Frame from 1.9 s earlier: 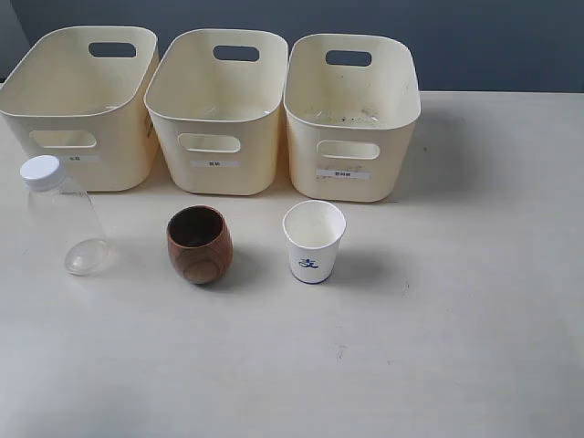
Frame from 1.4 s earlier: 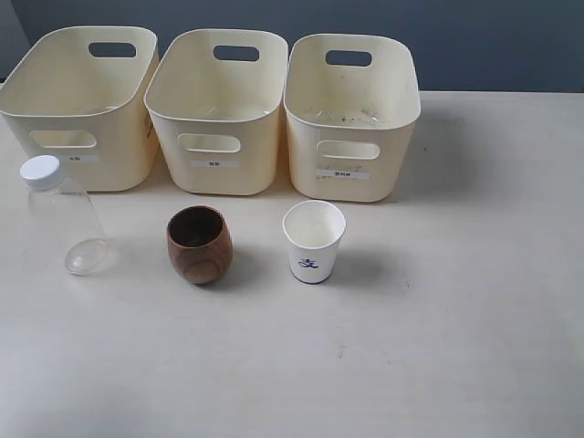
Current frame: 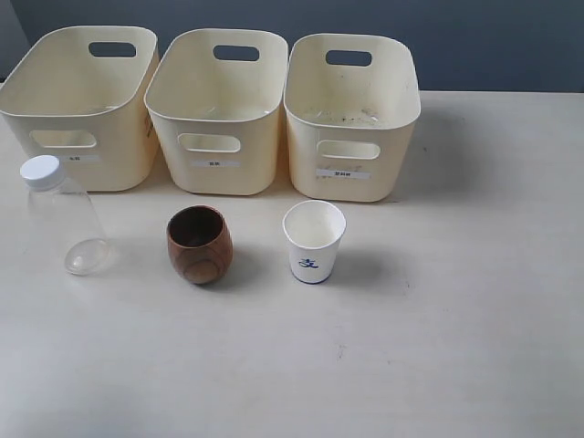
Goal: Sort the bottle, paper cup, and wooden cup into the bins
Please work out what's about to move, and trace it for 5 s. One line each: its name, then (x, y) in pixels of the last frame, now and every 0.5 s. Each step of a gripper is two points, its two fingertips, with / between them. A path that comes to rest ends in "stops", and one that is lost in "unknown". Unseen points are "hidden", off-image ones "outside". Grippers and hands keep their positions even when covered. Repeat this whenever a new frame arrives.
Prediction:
white paper cup: (313, 241) (313, 241) (313, 241) (313, 241) (313, 241) (309, 230) (282, 153) (233, 33) (215, 53) (231, 100) (224, 113)
robot's right gripper: outside outside (373, 104)/(374, 103) (285, 234)/(306, 192) (280, 262)/(299, 221) (294, 247)/(295, 245) (268, 171)/(268, 170) (212, 33)/(213, 32) (204, 63)/(205, 63) (217, 103)/(223, 97) (210, 99)/(225, 84)

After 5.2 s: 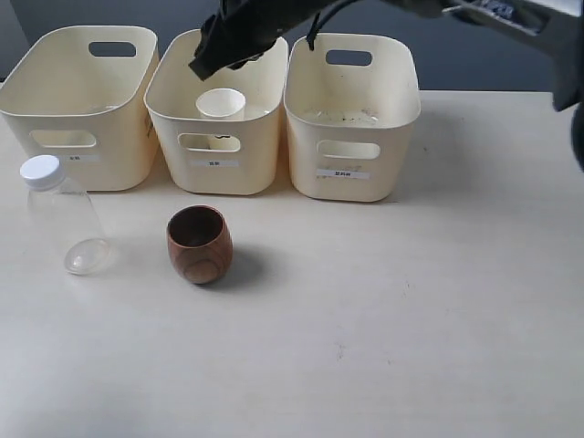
brown wooden cup: (200, 245) (200, 245) (201, 244) (201, 235) (151, 130) (92, 37) (100, 60) (106, 78) (85, 133) (82, 133) (76, 134)
robot's right gripper: (202, 65)/(217, 48) (165, 164)/(173, 140) (178, 260)/(189, 222) (197, 259)/(198, 254) (136, 155)/(138, 150) (89, 67)/(90, 61) (95, 83)/(97, 78) (98, 92)/(103, 78) (81, 61)/(89, 43) (40, 99)/(47, 80) (54, 185)/(70, 140)

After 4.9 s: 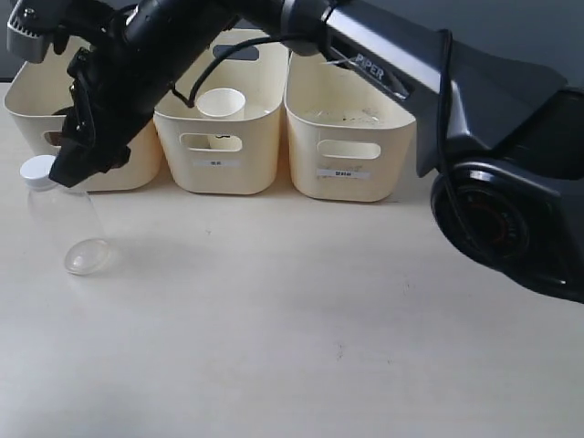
clear plastic bottle with white cap: (66, 216) (66, 216) (66, 216) (80, 200) (149, 135) (217, 69) (273, 38) (310, 62) (347, 85) (345, 108) (337, 113)
robot's right gripper: (58, 182)/(71, 136) (41, 182)/(59, 136) (30, 191)/(51, 146) (29, 187)/(43, 155) (25, 13)/outside outside outside (345, 11)/outside (333, 51)/(361, 35) (332, 80)/(358, 65) (320, 86)/(353, 68)

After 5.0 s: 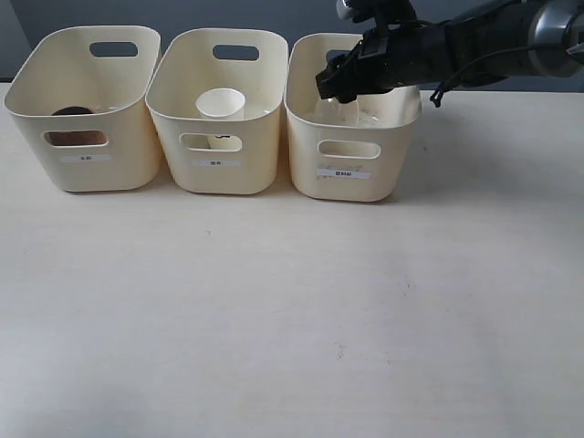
robot's right gripper: (320, 86)/(353, 68) (343, 7)/(347, 5) (438, 30)/(439, 29) (475, 78)/(477, 77) outside outside outside outside outside stops

